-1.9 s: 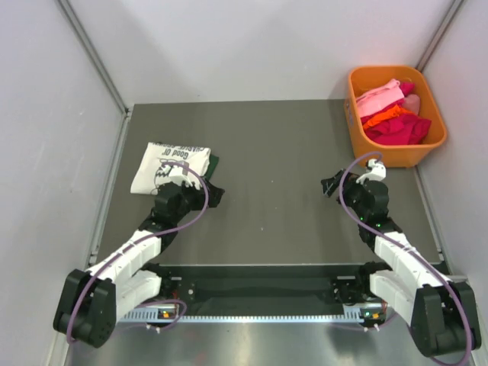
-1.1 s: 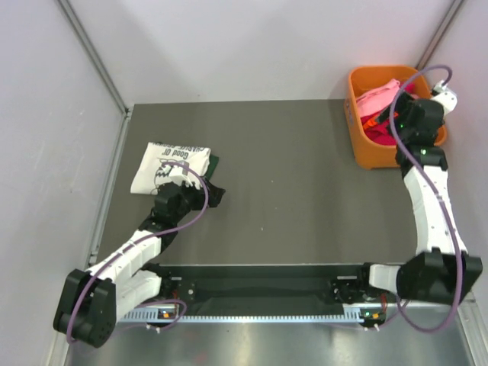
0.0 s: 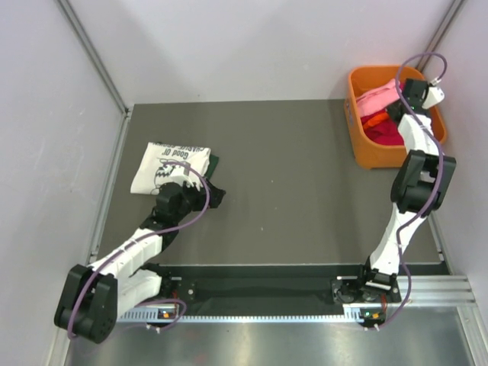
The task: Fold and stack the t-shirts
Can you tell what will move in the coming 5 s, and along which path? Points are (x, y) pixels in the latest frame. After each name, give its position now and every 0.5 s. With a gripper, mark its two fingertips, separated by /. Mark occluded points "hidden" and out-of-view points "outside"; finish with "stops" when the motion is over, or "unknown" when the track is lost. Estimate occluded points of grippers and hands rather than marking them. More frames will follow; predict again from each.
orange t-shirt: (387, 117) (402, 90) (390, 125) (302, 176) (262, 215) (256, 239) (256, 239) (263, 219) (271, 192) (275, 183) (278, 187)
robot's left gripper: (205, 193)/(225, 191) (205, 192)/(224, 190) (205, 192)/(224, 190) (204, 190)/(223, 188) (203, 191)/(223, 189) (206, 193)/(225, 191) (221, 193)/(240, 195) (224, 194)/(244, 197) (219, 193)/(239, 195) (199, 187)/(222, 186) (219, 198)/(239, 199)
robot's right gripper: (394, 113)/(394, 113) (433, 61)/(433, 61) (408, 75)/(408, 75) (315, 102)/(316, 103) (310, 182)/(328, 185) (279, 196)/(291, 194) (284, 207)/(294, 206) (284, 218)/(289, 218) (281, 197)/(281, 197) (282, 149)/(282, 149) (297, 153)/(297, 153)

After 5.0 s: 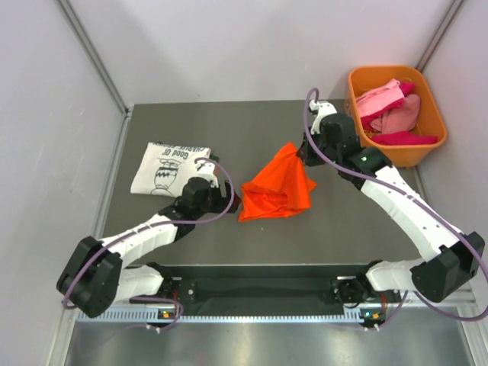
orange t-shirt: (278, 188) (285, 184) (288, 183) (287, 180) (268, 189) (258, 200) (248, 208) (244, 210) (243, 210) (252, 197) (278, 165)
robot's left gripper: (220, 198)/(241, 199) (235, 212)/(249, 212) (251, 219)/(251, 219) (245, 209)/(245, 209) (255, 147)/(255, 147) (251, 153)/(251, 153) (201, 179)/(201, 179) (191, 190)/(191, 190) (186, 193)/(187, 193) (188, 197)/(188, 197) (177, 145)/(177, 145)
robot's right gripper: (299, 153)/(299, 153) (303, 149)/(303, 149) (303, 149)/(303, 149) (318, 145)/(318, 145) (294, 100)/(320, 100) (293, 175)/(313, 172) (291, 197)/(305, 194) (291, 199)/(302, 197) (285, 187)/(294, 187) (292, 179)/(292, 179) (352, 100)/(352, 100)

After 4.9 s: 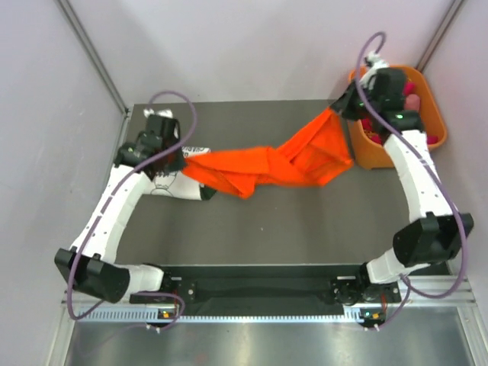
orange t-shirt: (278, 160) (276, 177) (281, 182) (284, 188) (282, 198) (278, 204) stops
robot's left gripper: (181, 166)/(181, 166) (180, 164)/(181, 164) (187, 156)/(187, 155) (203, 168)/(203, 168) (203, 182)/(203, 182) (195, 179)/(218, 170) (205, 216)/(221, 211) (219, 243)/(233, 240) (215, 241)/(227, 238) (219, 240)/(223, 239) (226, 234)/(226, 234)
robot's right gripper: (332, 107)/(332, 107) (362, 122)/(362, 122) (372, 123)/(372, 123) (376, 140)/(376, 140) (371, 152)/(371, 152) (363, 155)/(363, 155) (362, 157)/(362, 157) (360, 156)/(360, 156) (360, 156)/(360, 156) (360, 156)/(360, 156) (364, 157)/(364, 157)

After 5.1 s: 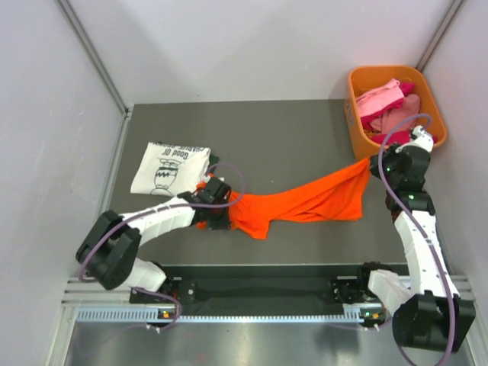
orange t-shirt: (284, 201) (290, 191) (256, 178) (248, 173) (261, 163) (270, 152) (270, 175) (255, 160) (245, 49) (253, 120) (254, 149)
folded white printed t-shirt: (170, 170) (170, 170) (149, 175) (133, 179) stops
folded dark green t-shirt: (181, 174) (181, 174) (159, 176) (144, 179) (143, 179) (143, 179) (143, 179) hidden (143, 179) stops
robot's left gripper: (229, 227)/(229, 227) (232, 192)/(232, 192) (203, 172)/(203, 172) (192, 171)/(192, 171) (204, 156)/(204, 156) (186, 109)/(186, 109) (118, 89)/(118, 89) (186, 78)/(186, 78) outside (193, 119)/(193, 119) (200, 165)/(200, 165)
robot's right gripper: (374, 158)/(374, 158) (380, 152)/(380, 152) (309, 150)/(309, 150) (314, 147)/(314, 147) (338, 130)/(338, 130) (356, 103)/(356, 103) (429, 136)/(429, 136) (367, 105)/(367, 105) (377, 25)/(377, 25) (329, 131)/(329, 131) (332, 167)/(332, 167)

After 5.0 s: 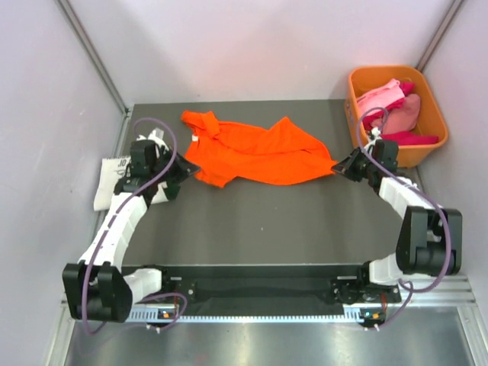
orange t-shirt: (254, 151) (254, 153) (255, 155) (231, 165) (259, 126) (258, 84) (257, 114) (255, 139) (255, 155) (256, 162) (255, 159)
robot's left gripper: (199, 168)/(199, 168) (198, 201)/(198, 201) (181, 135)/(181, 135) (73, 84)/(73, 84) (161, 19)/(161, 19) (148, 1)/(148, 1) (177, 97)/(177, 97) (177, 140)/(177, 140) (178, 180)/(178, 180) (181, 190)/(181, 190) (182, 171)/(182, 171)
robot's right gripper: (333, 168)/(333, 168) (338, 181)/(338, 181) (356, 149)/(356, 149) (416, 109)/(416, 109) (377, 62)/(377, 62) (376, 43)/(376, 43) (340, 123)/(340, 123) (339, 155)/(339, 155) (341, 185)/(341, 185) (344, 196)/(344, 196) (343, 182)/(343, 182)

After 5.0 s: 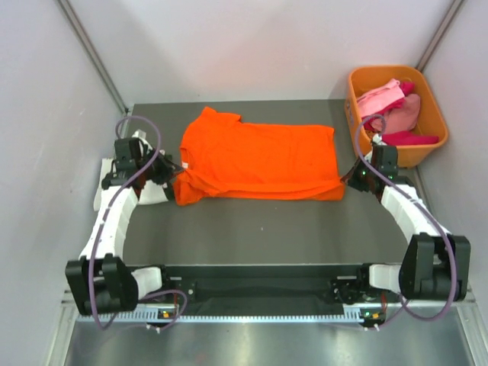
orange t-shirt: (255, 159) (254, 157) (253, 155) (253, 154) (254, 153) (255, 153) (255, 153) (255, 153) (256, 154) (263, 156) (270, 159)
robot's left gripper: (182, 169)/(182, 169) (184, 154)/(184, 154) (191, 140)/(191, 140) (196, 138)/(196, 138) (204, 125)/(204, 125) (188, 151)/(207, 138) (168, 172)/(184, 155) (167, 177)/(182, 159) (164, 177)/(180, 160) (175, 199)/(190, 183) (188, 195)/(199, 180)
robot's right gripper: (343, 180)/(343, 180) (337, 170)/(337, 170) (335, 164)/(335, 164) (335, 164)/(335, 164) (334, 160)/(334, 161) (329, 156)/(350, 166) (342, 179)/(353, 191) (333, 184)/(340, 195) (335, 186)/(335, 186) (354, 192)/(354, 192) (356, 194)/(356, 194)

